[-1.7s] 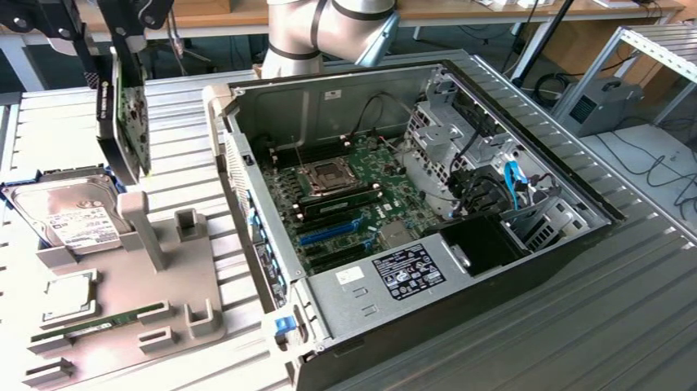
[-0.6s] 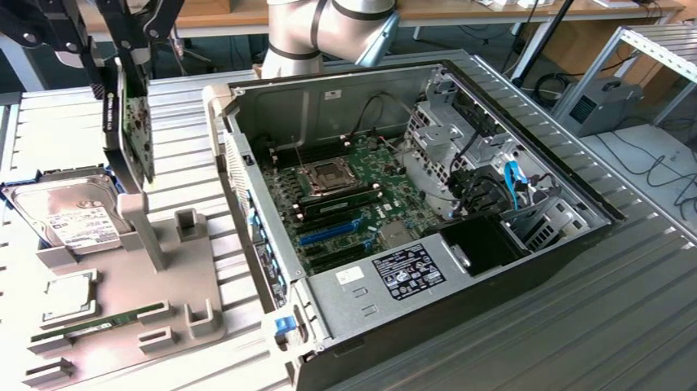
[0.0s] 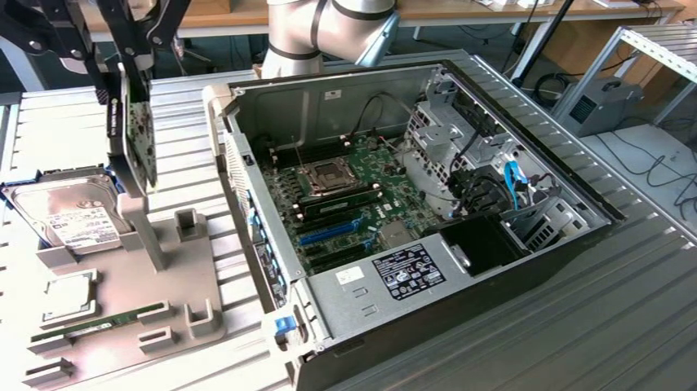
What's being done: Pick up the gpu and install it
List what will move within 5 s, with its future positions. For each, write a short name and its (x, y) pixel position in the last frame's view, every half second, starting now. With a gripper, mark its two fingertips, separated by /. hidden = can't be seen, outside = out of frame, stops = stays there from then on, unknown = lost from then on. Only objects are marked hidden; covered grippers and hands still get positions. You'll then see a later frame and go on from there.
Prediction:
graphics card: (132, 129) (135, 132) (140, 135) (148, 137) (158, 140) (165, 144) (169, 152) (173, 160) (175, 167) (180, 169) (185, 171)
gripper: (140, 97)/(116, 99) (142, 100)/(119, 102) (147, 102)/(123, 105) (154, 105)/(131, 108) (164, 108)/(142, 111) (173, 111)/(151, 114) (176, 119)/(155, 122) (179, 129)/(158, 131) (181, 137)/(161, 140) (188, 145)/(168, 148) (191, 146)/(172, 149)

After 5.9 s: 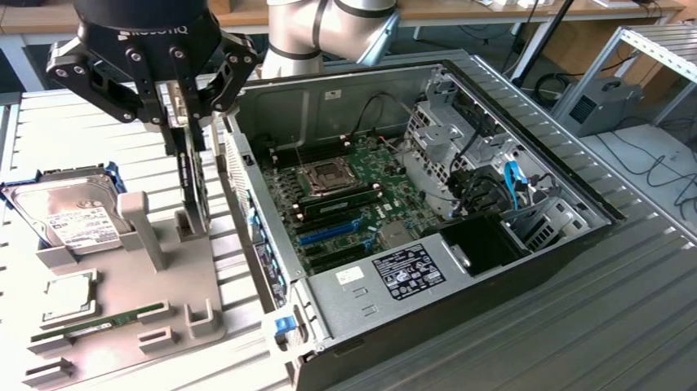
graphics card: (193, 174) (197, 174) (201, 174) (205, 173) (210, 173) (215, 173) (220, 173) (224, 173) (229, 173) (233, 173) (236, 174)
gripper: (198, 146)/(179, 149) (202, 146)/(182, 149) (205, 146)/(187, 149) (209, 146)/(191, 149) (213, 146)/(195, 149) (219, 147)/(201, 150) (224, 147)/(206, 150) (228, 148)/(209, 150) (232, 148)/(214, 151) (236, 148)/(218, 151) (240, 149)/(223, 152)

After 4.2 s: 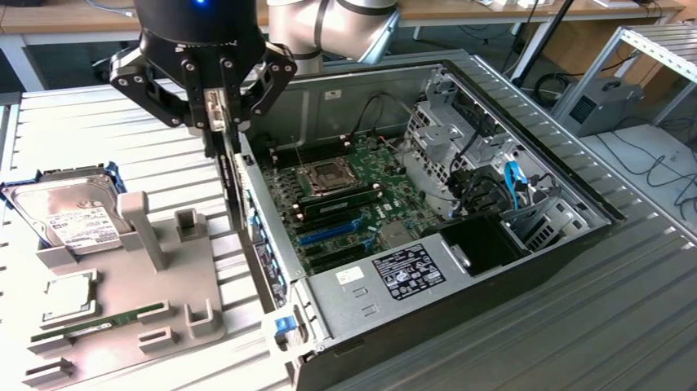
graphics card: (231, 173) (234, 173) (238, 174) (242, 174) (245, 174) (250, 174) (253, 175) (257, 175) (261, 176) (266, 176) (272, 176)
gripper: (233, 148)/(216, 151) (237, 149)/(220, 151) (242, 149)/(224, 152) (245, 149)/(228, 152) (249, 150)/(232, 153) (253, 150)/(236, 153) (257, 151)/(240, 154) (260, 151)/(244, 154) (264, 152)/(248, 155) (268, 153)/(251, 155) (273, 153)/(257, 155)

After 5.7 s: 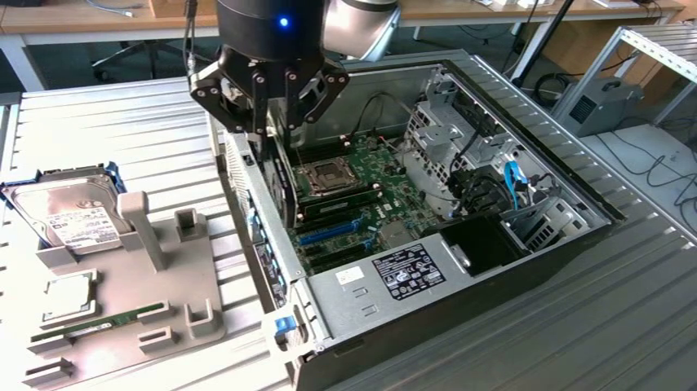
graphics card: (282, 177) (289, 178) (296, 178) (302, 178) (308, 179) (315, 179) (321, 179) (327, 179) (332, 180) (337, 181) (342, 181)
gripper: (283, 152)/(268, 154) (289, 151)/(274, 154) (296, 152)/(281, 154) (301, 152)/(286, 155) (307, 153)/(292, 155) (315, 154)/(300, 156) (320, 154)/(306, 157) (325, 155)/(311, 157) (330, 155)/(316, 158) (335, 156)/(321, 159) (340, 159)/(326, 161)

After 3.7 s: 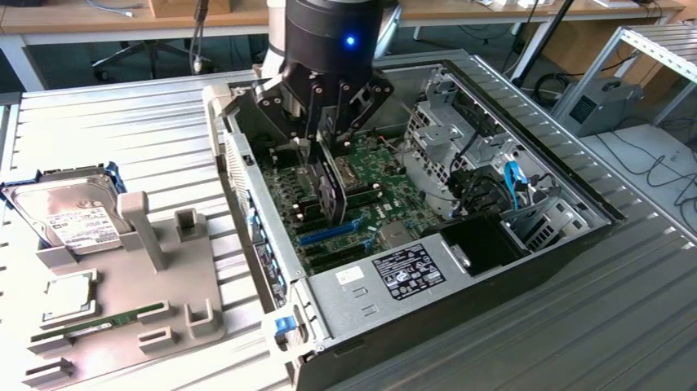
graphics card: (329, 179) (334, 180) (339, 181) (344, 182) (348, 182) (357, 182) (364, 182) (370, 182) (375, 182) (379, 182) (384, 182)
gripper: (327, 155)/(313, 157) (332, 156)/(318, 158) (337, 157)/(324, 160) (341, 160)/(328, 162) (348, 159)/(335, 162) (355, 159)/(343, 161) (362, 159)/(349, 161) (368, 159)/(356, 161) (373, 160)/(361, 162) (377, 160)/(366, 162) (383, 160)/(371, 162)

